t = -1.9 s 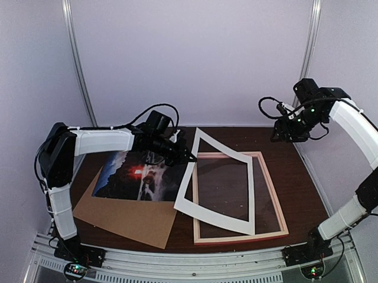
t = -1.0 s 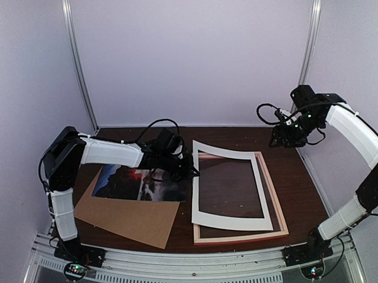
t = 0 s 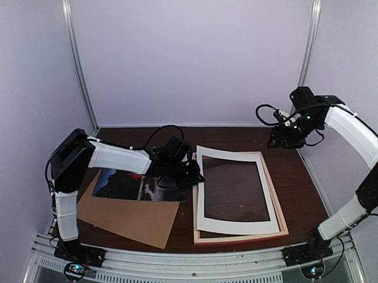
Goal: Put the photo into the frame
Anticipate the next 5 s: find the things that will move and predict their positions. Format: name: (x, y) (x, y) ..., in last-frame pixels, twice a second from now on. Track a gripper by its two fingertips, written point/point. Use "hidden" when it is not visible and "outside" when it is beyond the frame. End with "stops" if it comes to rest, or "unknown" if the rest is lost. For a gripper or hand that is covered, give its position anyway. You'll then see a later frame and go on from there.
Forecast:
robot's left gripper: (203, 181)/(204, 180) (202, 183)/(206, 181) (202, 187)/(206, 184) (199, 193)/(208, 188) (197, 193)/(209, 189) (194, 192)/(208, 189) (195, 192)/(209, 190) (179, 165)/(195, 167) (142, 151)/(159, 152) (133, 154)/(151, 155) (130, 156)/(149, 157)
robot's right gripper: (268, 147)/(282, 147) (268, 147)/(282, 148) (267, 147)/(282, 148) (267, 147)/(281, 148) (267, 148)/(281, 149) (266, 149)/(281, 150) (266, 148)/(280, 150) (257, 158)/(273, 157) (212, 162)/(228, 159) (184, 160)/(198, 160) (180, 161)/(194, 161)

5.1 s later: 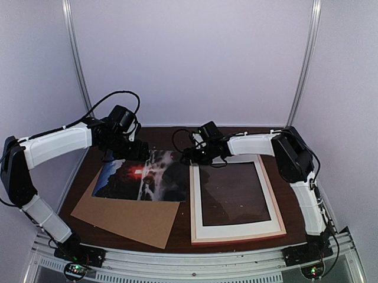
robot's left gripper: (130, 156)/(148, 157) (129, 155)/(147, 156) (128, 155)/(147, 156) (126, 154)/(145, 156) (124, 156)/(143, 157) (124, 156)/(143, 157) (120, 157)/(141, 158) (111, 158)/(132, 158) (102, 157)/(122, 156) (97, 167)/(115, 162) (98, 172)/(115, 165)
robot's right gripper: (181, 161)/(195, 162) (194, 151)/(209, 153) (206, 154)/(220, 156) (207, 156)/(222, 158) (214, 149)/(229, 153) (227, 149)/(241, 153) (218, 151)/(232, 155) (213, 156)/(227, 159) (212, 154)/(226, 157) (184, 157)/(200, 158) (166, 190)/(181, 187)

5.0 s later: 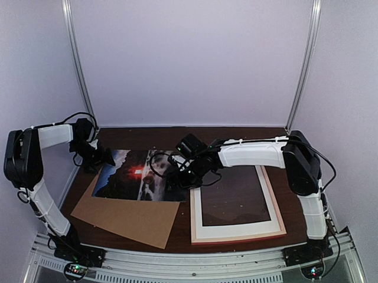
robot's left gripper: (98, 172)/(115, 164) (98, 168)/(114, 160) (97, 170)/(113, 164) (96, 171)/(113, 164) (97, 171)/(113, 164) (97, 172)/(113, 165) (98, 177)/(113, 170) (98, 180)/(113, 175) (99, 180)/(112, 175) (100, 180)/(113, 174) (105, 180)/(117, 172)
robot's right gripper: (166, 191)/(183, 188) (173, 191)/(190, 187) (181, 190)/(199, 185) (172, 190)/(189, 184) (170, 193)/(188, 189) (176, 192)/(194, 187) (174, 190)/(191, 187) (172, 188)/(188, 187) (172, 186)/(186, 186) stops

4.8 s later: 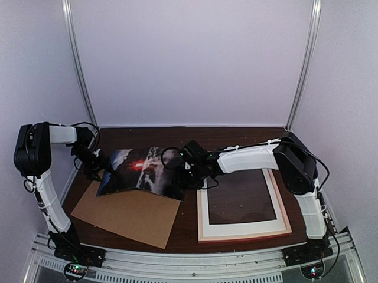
white mat board: (238, 192) (238, 192) (238, 192) (238, 192) (239, 192) (244, 191) (250, 191) (252, 190) stops
wooden picture frame: (237, 192) (237, 192) (237, 192) (237, 192) (239, 192) (244, 192) (250, 191) (252, 191) stops
landscape photo print: (145, 170) (148, 165) (149, 164) (150, 163) (152, 164) (155, 167) (158, 170) stops
robot's left gripper: (102, 180)/(115, 174) (110, 180)/(121, 171) (116, 177)/(125, 166) (116, 175)/(125, 164) (111, 183)/(121, 173) (111, 184)/(122, 174) (110, 184)/(122, 175) (105, 186)/(119, 179) (105, 187)/(118, 181) stops
robot's right gripper: (172, 184)/(186, 186) (172, 183)/(186, 186) (172, 182)/(187, 185) (172, 182)/(187, 185) (176, 179)/(192, 183) (184, 179)/(203, 181) (190, 178)/(209, 180) (193, 182)/(209, 185) (191, 190)/(206, 194) (191, 189)/(201, 194) (193, 188)/(200, 193)

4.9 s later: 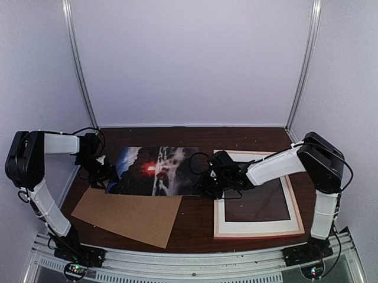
landscape photo print: (157, 170) (157, 170) (157, 170) (157, 169) (158, 169) (162, 163) (167, 158) (171, 158) (174, 158) stops
robot's left gripper: (107, 188)/(120, 182) (107, 188)/(120, 182) (107, 188)/(120, 182) (107, 188)/(120, 182) (107, 188)/(121, 182) (110, 178)/(124, 170) (129, 179)/(142, 169) (148, 184)/(161, 172) (154, 182)/(166, 168) (152, 186)/(164, 171) (154, 184)/(163, 171)
robot's right gripper: (193, 188)/(200, 193) (192, 185)/(198, 190) (193, 183)/(199, 188) (190, 179)/(195, 184) (189, 179)/(193, 182) (194, 170)/(194, 171) (195, 160)/(195, 160) (192, 163)/(192, 163) stops

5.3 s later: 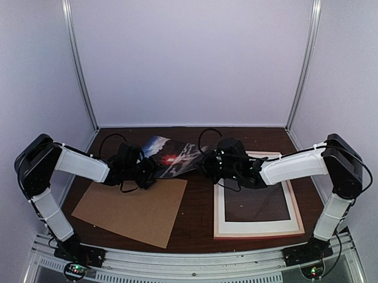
landscape photo print: (177, 158) (179, 158) (178, 159) (172, 156) (160, 146) (156, 143) (161, 148) (166, 150) (172, 152) stops
robot's left gripper: (156, 179)/(164, 166) (157, 173)/(163, 162) (157, 170)/(160, 166) (156, 164)/(156, 164) (142, 133)/(142, 133) (136, 130)/(136, 130) (141, 135)/(141, 135) (150, 137)/(150, 137) (155, 139)/(155, 139) stops
robot's right gripper: (194, 165)/(194, 165) (194, 167)/(194, 167) (194, 170)/(194, 171) (189, 173)/(195, 180) (200, 168)/(217, 177) (166, 160)/(188, 151) (147, 179)/(167, 162) (153, 175)/(164, 163) (162, 167)/(169, 158) (162, 170)/(171, 159) (169, 164)/(169, 164)

